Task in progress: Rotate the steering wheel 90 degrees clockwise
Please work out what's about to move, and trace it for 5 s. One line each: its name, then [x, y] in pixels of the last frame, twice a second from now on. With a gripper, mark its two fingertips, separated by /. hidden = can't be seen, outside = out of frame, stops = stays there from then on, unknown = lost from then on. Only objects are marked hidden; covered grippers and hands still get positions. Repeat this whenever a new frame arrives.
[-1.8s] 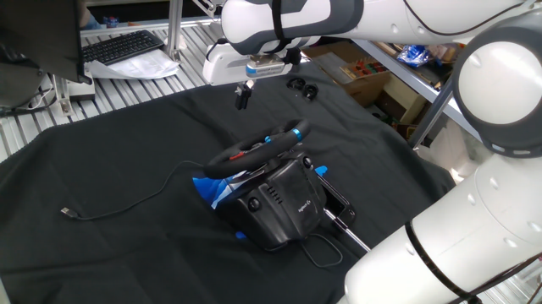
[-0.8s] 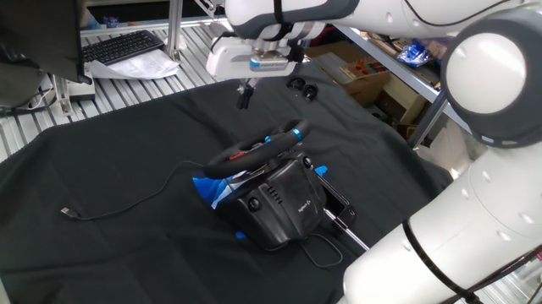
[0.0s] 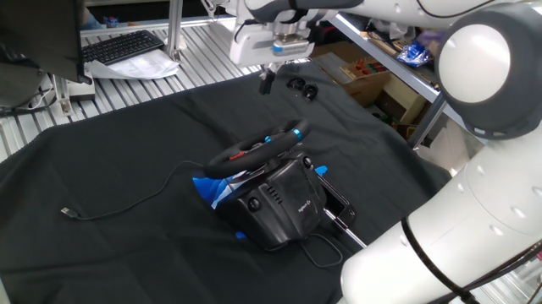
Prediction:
gripper: [264, 93]/[264, 93] [270, 90]/[270, 90] [270, 90]/[270, 90] [270, 90]/[270, 90] [270, 90]/[270, 90] [273, 89]/[273, 89] [281, 94]/[281, 94] [295, 97]/[295, 97] [302, 109]/[302, 109] [303, 114]/[303, 114] [303, 114]/[303, 114]

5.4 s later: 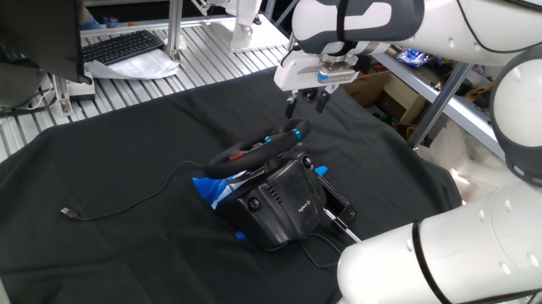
gripper: [303, 114]/[303, 114] [312, 113]/[295, 116] [318, 114]/[288, 116] [319, 117]/[287, 113] [318, 120]/[285, 111] [315, 124]/[283, 110] [308, 130]/[279, 112] [309, 134]/[281, 116] stops

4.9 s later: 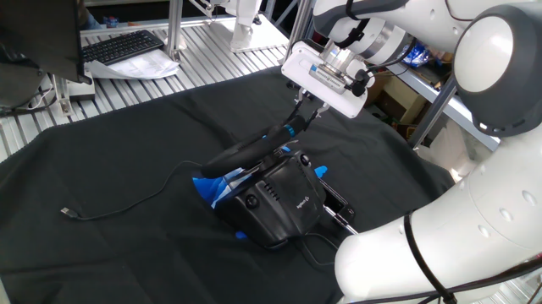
black gaming steering wheel: [268, 185] [268, 185] [271, 187] [275, 193] stops
gripper: [310, 135]/[281, 117] [304, 131]/[288, 120] [307, 134]/[297, 127] [312, 139]/[303, 133] [313, 139]/[303, 133] [318, 136]/[307, 129] stops

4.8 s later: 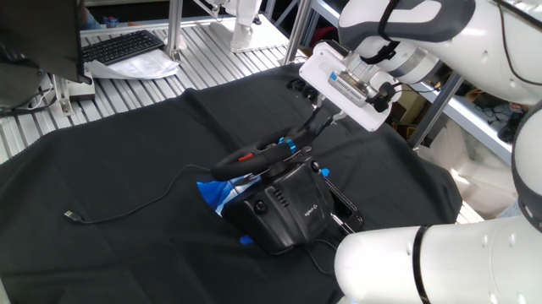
gripper: [314, 134]/[307, 128] [312, 135]/[304, 129] [311, 137]/[304, 131] [311, 138]/[304, 133] [307, 140]/[301, 134] [306, 141]/[299, 135] [304, 143]/[297, 137] [303, 145]/[296, 138] stops

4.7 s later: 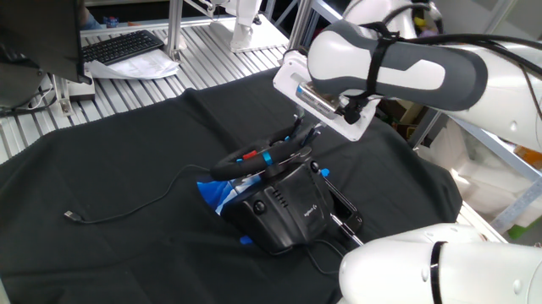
gripper: [301, 144]/[293, 139] [302, 145]/[295, 140] [302, 144]/[294, 140] [302, 143]/[294, 138] [301, 142]/[293, 138] [301, 141]/[293, 137] [301, 141]/[293, 136] [301, 141]/[293, 136] [301, 141]/[293, 136] [314, 160]/[281, 145] [317, 160]/[282, 147]

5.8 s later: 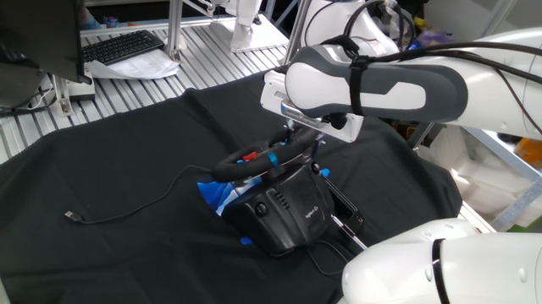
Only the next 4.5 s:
gripper: [318, 159]/[283, 145] [318, 159]/[283, 145] [318, 159]/[283, 145] [306, 153]/[293, 148] [304, 151]/[293, 144] stops

